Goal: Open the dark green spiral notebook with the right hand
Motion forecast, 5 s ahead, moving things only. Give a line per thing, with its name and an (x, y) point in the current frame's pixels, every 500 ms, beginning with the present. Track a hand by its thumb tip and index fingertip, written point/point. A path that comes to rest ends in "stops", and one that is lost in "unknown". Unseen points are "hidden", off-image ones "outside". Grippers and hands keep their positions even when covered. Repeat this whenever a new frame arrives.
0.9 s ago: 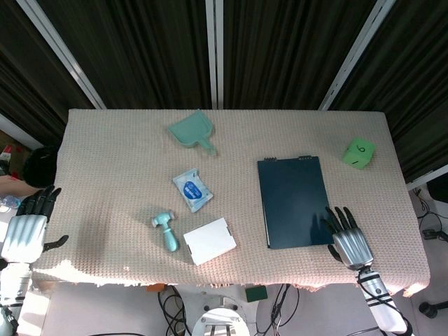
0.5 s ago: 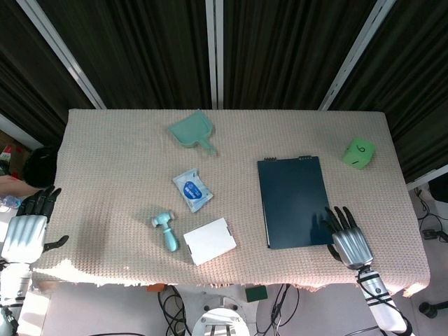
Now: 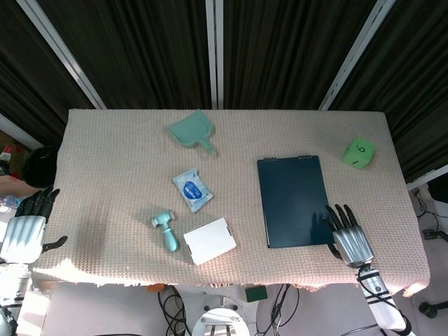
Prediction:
dark green spiral notebook: (294, 202) (291, 200) (290, 198) (292, 200) (302, 211) (312, 222) (313, 218) (313, 191) (309, 187) stops
left robot hand: (66, 237)/(59, 190) (66, 237)/(59, 189) (63, 237)/(55, 189) (64, 237)/(56, 189) (66, 237)/(58, 189) (65, 238)/(57, 191) (58, 238)/(49, 190) (58, 234)/(49, 186) (60, 232)/(52, 183) (61, 234)/(52, 186) (61, 239)/(52, 192)
right robot hand: (328, 237)/(324, 220) (323, 234)/(321, 223) (322, 231)/(319, 220) (326, 232)/(325, 214) (336, 243)/(336, 225) (346, 235)/(347, 218) (330, 173)/(330, 160) (347, 119)/(356, 99) (329, 103)/(336, 72) (326, 152)/(335, 115) (356, 244)/(368, 206)

